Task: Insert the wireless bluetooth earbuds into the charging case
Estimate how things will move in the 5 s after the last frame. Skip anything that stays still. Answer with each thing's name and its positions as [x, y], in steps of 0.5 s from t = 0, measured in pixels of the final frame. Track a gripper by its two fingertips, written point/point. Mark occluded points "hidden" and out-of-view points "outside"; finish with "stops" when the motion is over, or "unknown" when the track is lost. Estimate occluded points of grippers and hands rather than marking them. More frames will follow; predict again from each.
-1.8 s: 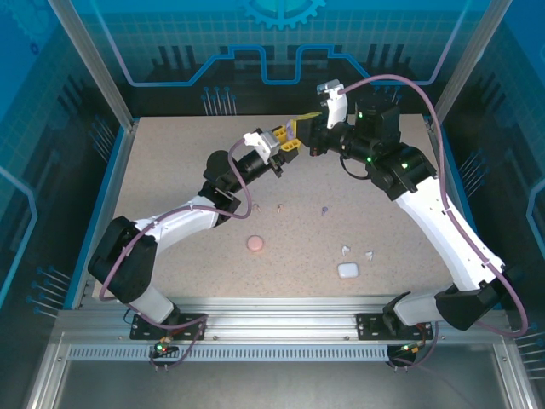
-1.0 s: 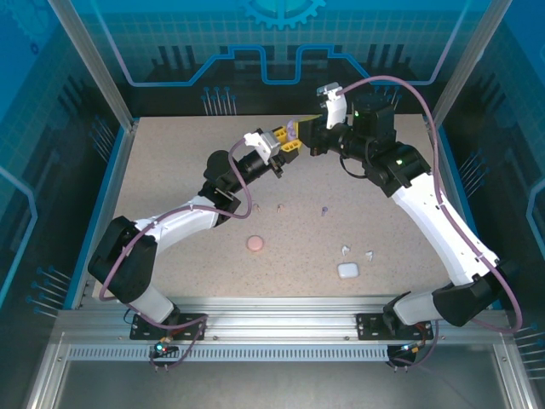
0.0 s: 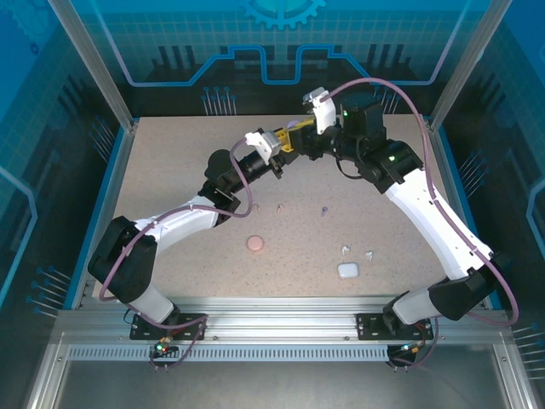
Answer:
purple charging case: [295, 131] [295, 131] [291, 131] [277, 133] [272, 135] [272, 135] [272, 135] [272, 135] [273, 135] [276, 135] [284, 135]
purple earbud: hidden hidden [289, 135] [275, 136] [270, 140] [269, 140] [269, 140] [269, 140] [271, 139] [273, 139] [282, 138]
robot's left gripper: [298, 133]/[302, 139] [298, 133]/[302, 138] [294, 135]/[298, 140] [278, 135]/[283, 140] [274, 137]/[279, 143] [273, 138]/[278, 143] [273, 138]/[278, 143] [273, 138]/[278, 143] [274, 138]/[279, 143] [278, 137]/[282, 142] [287, 137]/[291, 142]
robot's right gripper: [289, 133]/[297, 128] [283, 127]/[302, 117] [343, 113]/[364, 120] [327, 179]/[342, 186] [320, 198]/[333, 203] [320, 207]/[331, 210] [321, 209]/[328, 211] [322, 209]/[326, 210] [325, 202]/[328, 203] [324, 148]/[328, 149] [324, 111]/[329, 113]

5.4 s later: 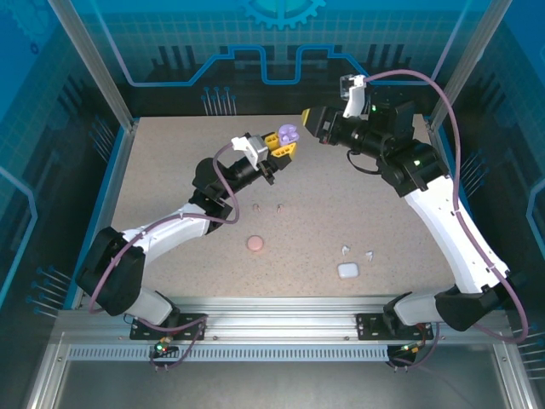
purple charging case: [288, 135] [288, 135] [288, 135] [288, 136] [291, 138] [294, 139] [299, 142] [311, 151] [321, 162] [320, 174] [319, 181]
purple earbud: hidden [293, 127] [291, 132] [290, 137] [294, 138] [298, 140] [301, 141] hidden hidden hidden hidden
robot's left gripper: [290, 137]/[294, 143] [290, 137]/[294, 142] [291, 137]/[294, 142] [291, 138]/[295, 143] [293, 139]/[297, 145] [296, 142]/[299, 148] [300, 144]/[303, 149] [308, 148]/[312, 152] [324, 166]/[327, 165] [326, 181]/[330, 179] [321, 185]/[325, 183]
robot's right gripper: [305, 115]/[309, 116] [295, 122]/[299, 123] [292, 127]/[296, 128] [288, 132]/[295, 132] [293, 119]/[306, 120] [301, 95]/[309, 96] [293, 124]/[297, 125] [331, 133]/[343, 136] [348, 164]/[361, 170] [348, 169]/[361, 176] [344, 168]/[362, 177]

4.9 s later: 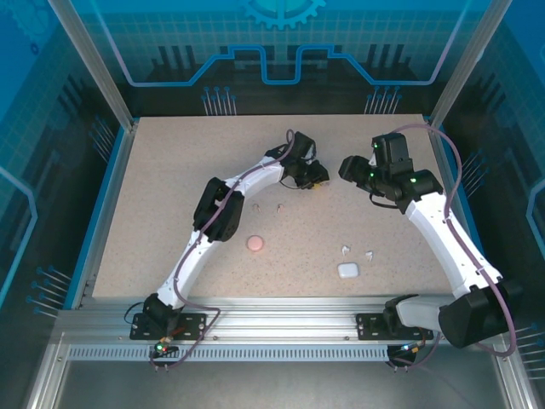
pink charging case: [255, 244] [255, 244] [255, 244] [255, 244] [255, 244] [255, 244] [255, 244] [255, 244] [260, 243] [279, 234] [296, 220]
robot's left gripper: [322, 184]/[326, 182] [310, 187]/[324, 180] [296, 152]/[319, 145] [256, 140]/[287, 141] [193, 147]/[223, 138] [168, 155]/[195, 140] [166, 165]/[191, 147] [166, 172]/[190, 153] [174, 171]/[198, 155] [202, 185]/[224, 174] [235, 210]/[254, 202]
robot's right gripper: [345, 169]/[362, 177] [345, 170]/[364, 180] [350, 171]/[369, 181] [334, 188]/[355, 194] [280, 206]/[302, 206] [247, 229]/[269, 228] [248, 239]/[269, 237] [248, 244]/[267, 243] [249, 243]/[263, 243] [275, 231]/[288, 233] [295, 215]/[306, 221]

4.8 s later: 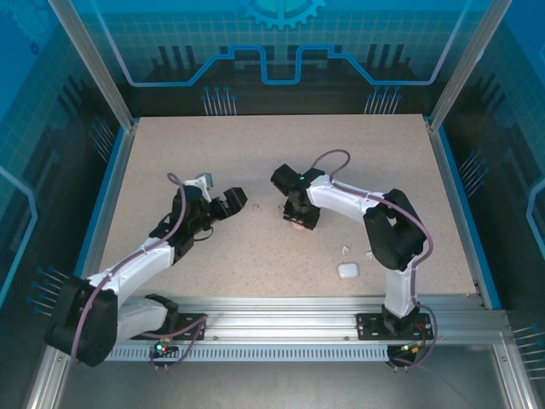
pink charging case: [299, 222] [292, 216] [280, 210] [272, 207] [269, 206] [268, 206] [269, 204] [275, 191] [284, 167] [284, 170] [285, 171]
robot's left gripper: [223, 202]/[243, 193] [247, 214]/[264, 207] [256, 215]/[269, 208] [259, 215]/[270, 209] [262, 211]/[269, 207] [265, 207]/[269, 205] [266, 208]/[269, 206] [277, 187]/[279, 187] [281, 169]/[284, 169] [282, 173]/[284, 173] [282, 174]/[284, 174]
robot's right gripper: [294, 219]/[306, 224] [289, 211]/[298, 219] [278, 205]/[287, 214] [265, 200]/[274, 209] [264, 201]/[272, 210] [263, 200]/[272, 210] [259, 196]/[274, 211] [299, 152]/[315, 166] [296, 170]/[309, 173] [297, 167]/[309, 168] [290, 168]/[302, 169]

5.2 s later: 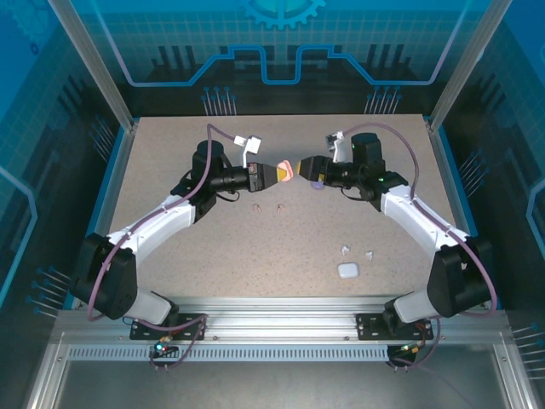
pink charging case: [285, 171] [285, 171] [285, 170] [284, 169] [285, 165] [292, 164] [296, 169] [292, 172] [291, 174] [290, 174] [279, 170]
robot's left gripper: [282, 173]/[284, 173] [283, 172]/[284, 173] [283, 172]/[285, 172] [283, 171]/[285, 171] [283, 170]/[285, 171] [276, 164]/[288, 167] [278, 164]/[287, 168] [283, 175]/[287, 177] [287, 181]/[291, 183] [288, 179]/[291, 180] [286, 178]/[287, 179]
robot's right gripper: [297, 168]/[309, 171] [302, 169]/[311, 172] [292, 172]/[298, 173] [290, 169]/[295, 170] [291, 170]/[291, 170] [301, 161]/[301, 161] [306, 166]/[306, 166] [298, 173]/[299, 173] [296, 172]/[296, 172] [296, 173]/[297, 173] [294, 172]/[308, 164]

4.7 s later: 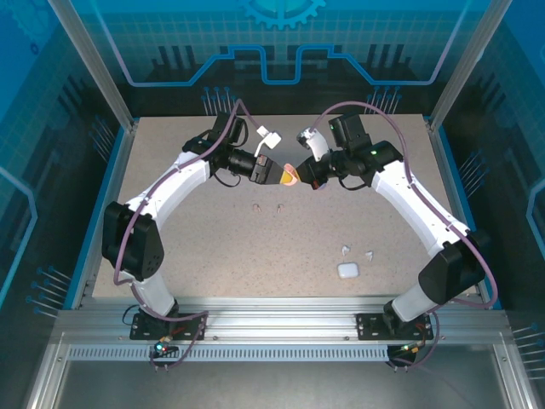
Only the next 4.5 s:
pink charging case: [290, 175] [272, 167] [239, 145] [226, 129] [221, 123] [221, 123] [221, 123] [221, 124] [228, 129] [250, 136]
robot's left gripper: [289, 179]/[290, 180] [271, 171]/[273, 171] [240, 149]/[244, 151] [226, 133]/[231, 134] [222, 126]/[227, 128] [221, 127]/[226, 129] [222, 127]/[226, 129] [222, 128]/[227, 130] [227, 132]/[231, 134] [251, 139]/[254, 144]
robot's right gripper: [297, 173]/[297, 173] [298, 160]/[316, 152] [283, 182]/[300, 181] [251, 196]/[263, 191] [252, 209]/[262, 204] [253, 208]/[261, 204] [255, 208]/[261, 205] [256, 207]/[259, 205] [258, 179]/[261, 178] [292, 138]/[294, 138]

